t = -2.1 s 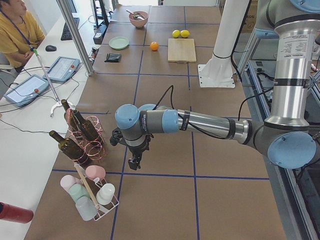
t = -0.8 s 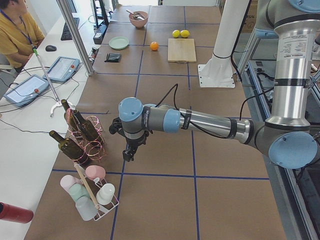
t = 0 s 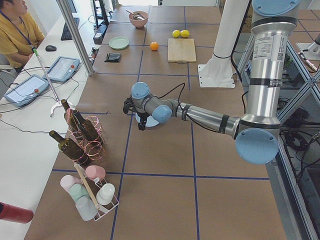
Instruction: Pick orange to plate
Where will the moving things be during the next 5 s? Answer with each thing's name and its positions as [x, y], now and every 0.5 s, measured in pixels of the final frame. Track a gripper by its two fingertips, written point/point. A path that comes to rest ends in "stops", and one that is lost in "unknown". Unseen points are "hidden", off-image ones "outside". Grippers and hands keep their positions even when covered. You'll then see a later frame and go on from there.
light blue plate: [149, 115] [149, 115] [149, 115] [149, 114] [150, 105] [153, 84] [155, 71] stops
left gripper: [142, 130]/[143, 128] [143, 132]/[144, 130] [144, 134]/[145, 131] [145, 128]/[146, 126] [147, 117]/[147, 115] [150, 94]/[150, 92] [152, 80]/[153, 78] [154, 80]/[154, 78] [155, 80]/[155, 78] stops
right gripper: outside outside outside outside outside outside [159, 13]/[160, 11] [157, 23]/[157, 21] [155, 34]/[155, 31] [153, 41]/[154, 38] [153, 44]/[154, 41]

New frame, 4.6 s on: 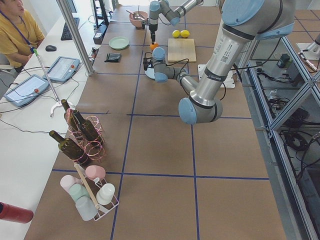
orange: [154, 46] [154, 46] [154, 46] [154, 46] [155, 52] [156, 59] [157, 63] hidden hidden hidden hidden
left gripper: [156, 80]/[156, 78] [156, 81]/[156, 79] [157, 82]/[157, 79] [157, 83]/[157, 80] [154, 83]/[155, 80] [151, 84]/[151, 81] [148, 84]/[149, 81] stops
right gripper: [153, 43]/[154, 40] [153, 45]/[154, 41] [154, 46]/[154, 43] [154, 48]/[154, 44] [155, 54]/[155, 50] [156, 61]/[156, 57] [157, 66]/[157, 62] [157, 70]/[157, 66] [157, 71]/[157, 67] [156, 70]/[156, 65] [156, 68]/[156, 64]

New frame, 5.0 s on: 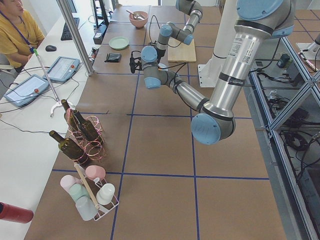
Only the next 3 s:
left gripper: [148, 86]/[149, 83] [141, 101]/[143, 99] [137, 123]/[140, 121] [133, 146]/[137, 144] [131, 162]/[136, 160] [132, 164]/[137, 162] [134, 166]/[138, 164]
right gripper: [155, 68]/[156, 64] [156, 46]/[157, 43] outside outside outside outside outside

